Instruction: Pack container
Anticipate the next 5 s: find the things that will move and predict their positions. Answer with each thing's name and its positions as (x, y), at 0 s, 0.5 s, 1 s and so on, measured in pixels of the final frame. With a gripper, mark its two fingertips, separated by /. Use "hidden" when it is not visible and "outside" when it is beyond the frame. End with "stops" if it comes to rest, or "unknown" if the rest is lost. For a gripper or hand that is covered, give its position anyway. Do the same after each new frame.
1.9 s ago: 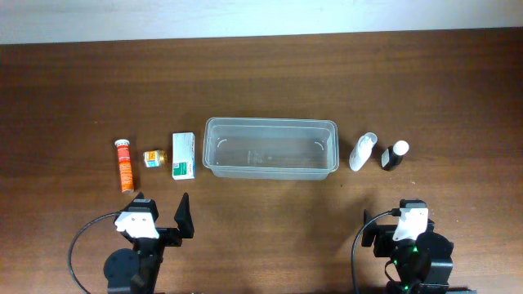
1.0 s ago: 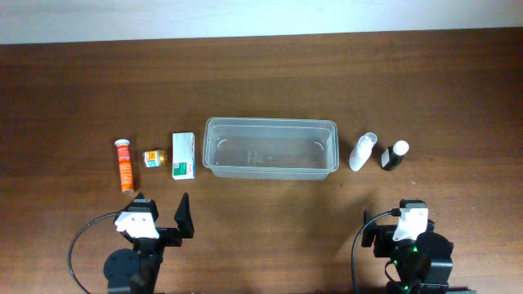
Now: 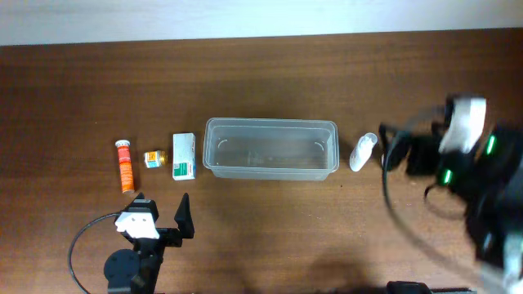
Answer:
white bottle with clear cap: (363, 152) (363, 152) (365, 152) (367, 151) (333, 130) (320, 142) (317, 157) stops
robot's right gripper: (382, 120)/(427, 120) (352, 117)/(382, 125) (354, 132)/(378, 137) (363, 146)/(368, 147) (344, 121)/(350, 121) (312, 140)/(317, 140) (314, 149)/(320, 150) (321, 136)/(349, 139) (394, 134)/(418, 145) (390, 146)/(408, 155) (390, 147)/(403, 153)

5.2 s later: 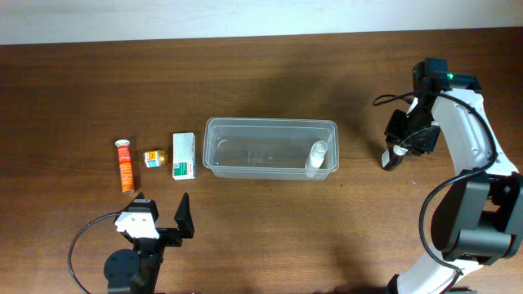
dark bottle with white cap: (394, 156) (394, 156) (392, 151) (370, 129) (307, 128) (298, 150) (298, 158) stops
robot's left gripper: (145, 194)/(185, 195) (145, 194)/(185, 195) (145, 194)/(185, 195) (145, 194)/(185, 195) (145, 194)/(185, 195) (145, 194)/(185, 195) (145, 194)/(185, 195) (145, 194)/(185, 195) (145, 194)/(185, 195) (133, 190)/(175, 188) (112, 190)/(156, 181)
robot's right gripper: (390, 146)/(402, 152) (390, 148)/(401, 154) (392, 157)/(397, 160) (371, 121)/(378, 123) (297, 129)/(304, 129) (288, 149)/(294, 150) (290, 158)/(298, 159) (277, 148)/(304, 153) (348, 104)/(386, 120) (430, 107)/(466, 141) (429, 107)/(464, 140)

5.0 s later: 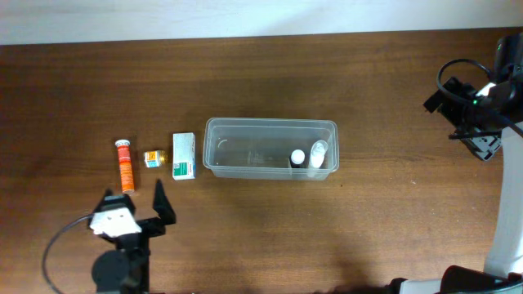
orange tube: (125, 167) (125, 167) (125, 167) (125, 167) (125, 167) (126, 166) (123, 161) (143, 135) (248, 112) (270, 126) (283, 134)
robot's left gripper: (112, 190)/(156, 181) (78, 169)/(120, 150) (83, 157)/(121, 138) (101, 179)/(131, 162) (110, 171)/(133, 162) (121, 167)/(134, 163) (123, 165)/(131, 163) (121, 117)/(131, 117) (254, 102)/(258, 112) (270, 118)/(272, 127) (283, 130)/(285, 138)

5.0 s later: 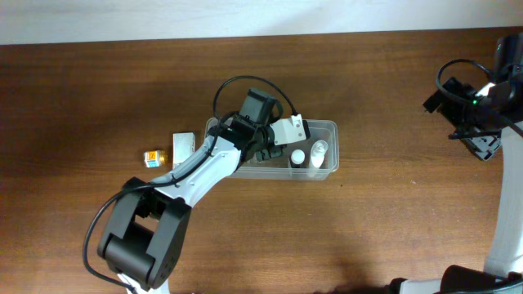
small jar with gold lid: (154, 158) (154, 158) (154, 158) (154, 158) hidden (154, 158) (154, 155) (153, 152) hidden hidden (261, 149)
robot's left gripper: (283, 129)/(285, 138) (283, 133)/(285, 142) (283, 130)/(286, 142) (275, 122)/(281, 136) (197, 123)/(229, 144) (126, 153)/(163, 142) (143, 159)/(171, 152) (150, 161)/(167, 158) (164, 122)/(183, 121) (252, 130)/(269, 140) (257, 149)/(275, 150)

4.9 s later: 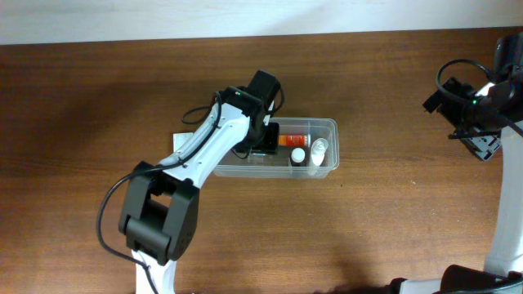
small jar with gold lid: (261, 149) hidden hidden (275, 165) stops
white and green box: (184, 156) (184, 156) (184, 156) (184, 156) (184, 156) (184, 156) (183, 149) (181, 130) (217, 128) (232, 145) (237, 153)
robot's left gripper: (256, 147)/(274, 149) (265, 155)/(283, 155) (264, 155)/(284, 156) (257, 158)/(282, 159) (158, 122)/(200, 109) (156, 150)/(191, 139) (175, 156)/(194, 151) (165, 134)/(179, 132) (230, 116)/(238, 129) (243, 138)/(246, 153) (232, 126)/(240, 161)

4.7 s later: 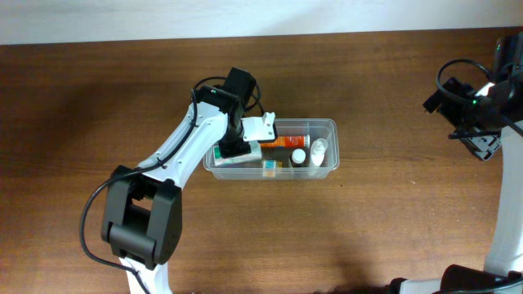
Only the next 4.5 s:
robot's left gripper: (237, 136)/(240, 153) (230, 115)/(245, 149) (162, 99)/(206, 116) (30, 207)/(104, 196) (90, 191)/(133, 169) (99, 182)/(141, 162) (109, 192)/(152, 179) (128, 193)/(168, 184) stops

